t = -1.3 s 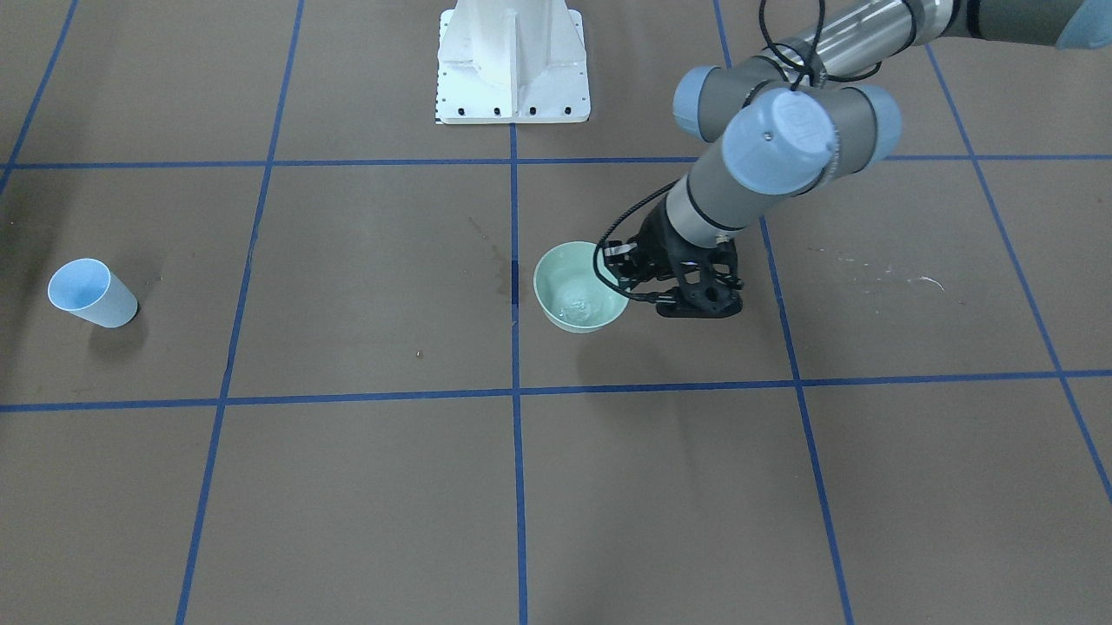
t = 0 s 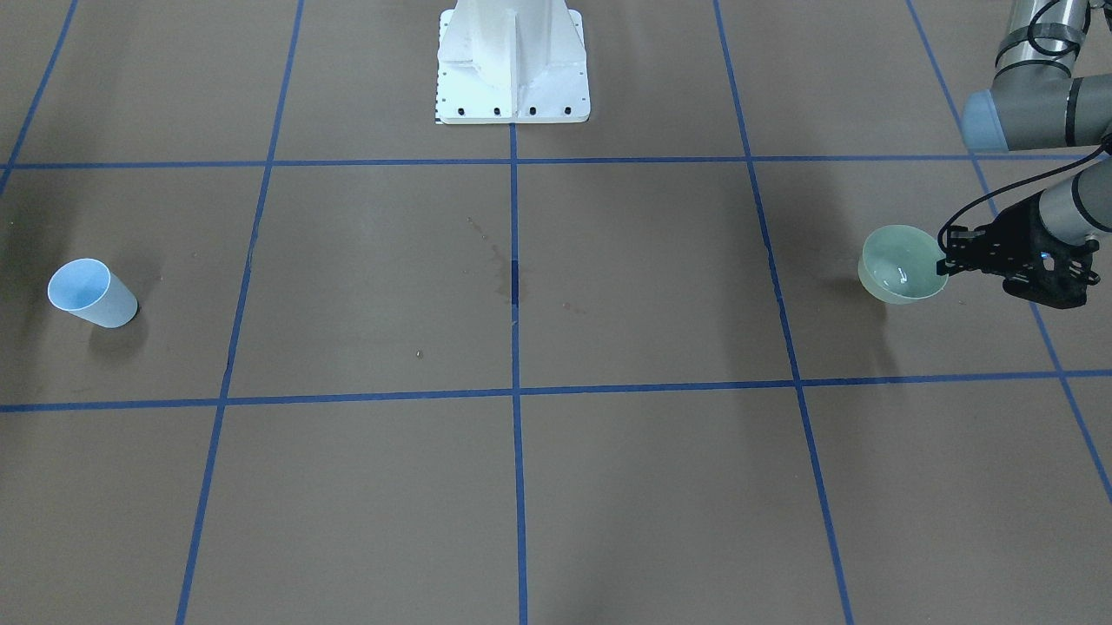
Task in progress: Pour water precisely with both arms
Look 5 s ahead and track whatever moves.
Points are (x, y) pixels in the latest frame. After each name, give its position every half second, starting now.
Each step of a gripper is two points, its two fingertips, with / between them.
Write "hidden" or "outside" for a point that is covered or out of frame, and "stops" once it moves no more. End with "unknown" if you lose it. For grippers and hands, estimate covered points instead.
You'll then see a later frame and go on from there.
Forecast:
robot's left gripper: (944, 271)/(943, 271) (957, 267)/(956, 266) (988, 274)/(950, 265) (1107, 283)/(1044, 272) outside outside outside outside outside outside outside

